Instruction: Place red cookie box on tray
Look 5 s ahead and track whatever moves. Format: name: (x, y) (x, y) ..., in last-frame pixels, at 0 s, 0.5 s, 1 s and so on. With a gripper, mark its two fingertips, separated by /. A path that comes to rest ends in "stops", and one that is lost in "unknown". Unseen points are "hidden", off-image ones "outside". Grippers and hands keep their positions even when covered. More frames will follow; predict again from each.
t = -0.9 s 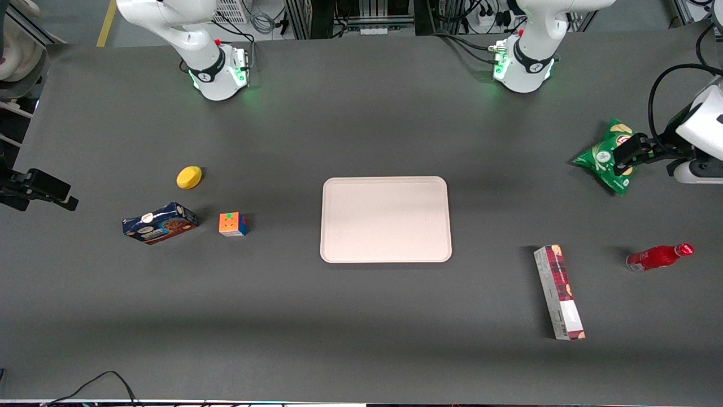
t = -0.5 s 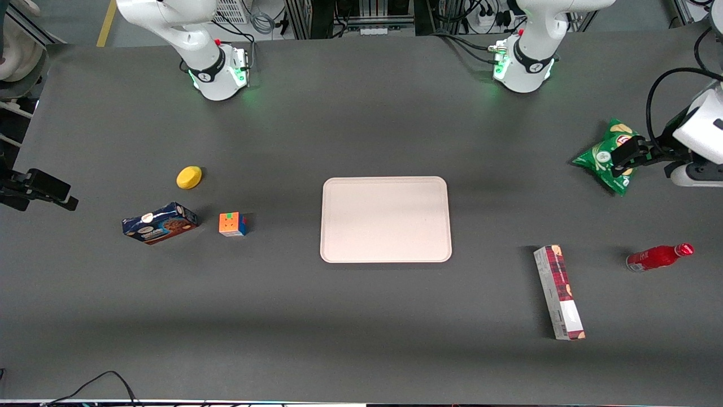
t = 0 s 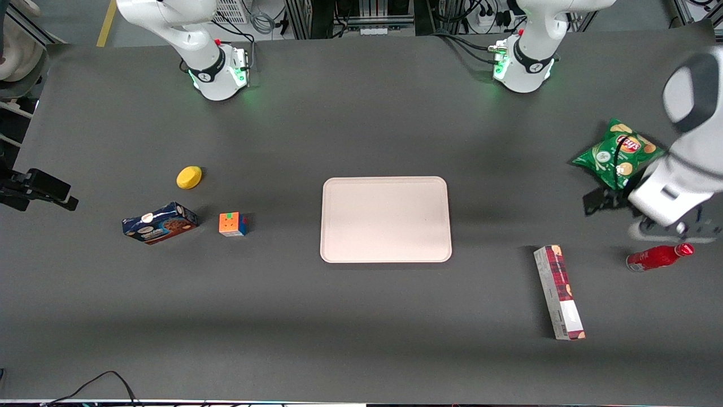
red cookie box: (559, 292) (559, 292) (559, 292) (559, 292) (558, 292) (554, 291) (545, 272) (522, 246) (471, 219) (443, 211) (441, 213)
gripper: (587, 212)/(631, 213) (556, 257)/(592, 257) (536, 276)/(568, 275) (543, 282)/(573, 280) (546, 287)/(563, 286) (549, 286)/(556, 286) (548, 273)/(554, 273) (520, 240)/(527, 241) (462, 211)/(469, 211) (436, 204)/(442, 204) (438, 206)/(444, 206)

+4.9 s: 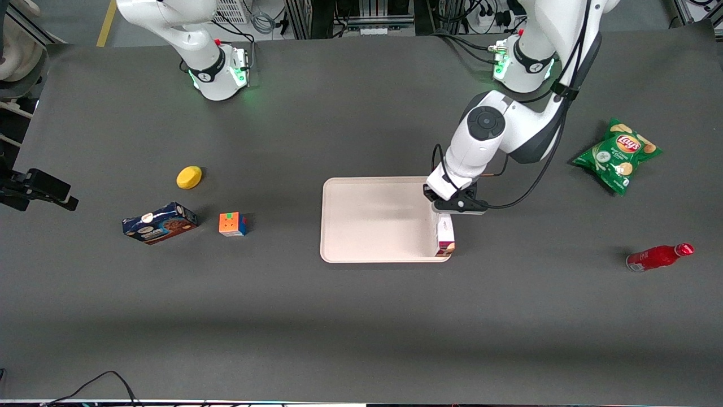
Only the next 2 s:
gripper: (437, 205)/(443, 205) (436, 210)/(441, 210) (433, 210)/(439, 210) (424, 211)/(445, 211) (436, 221)/(470, 218)

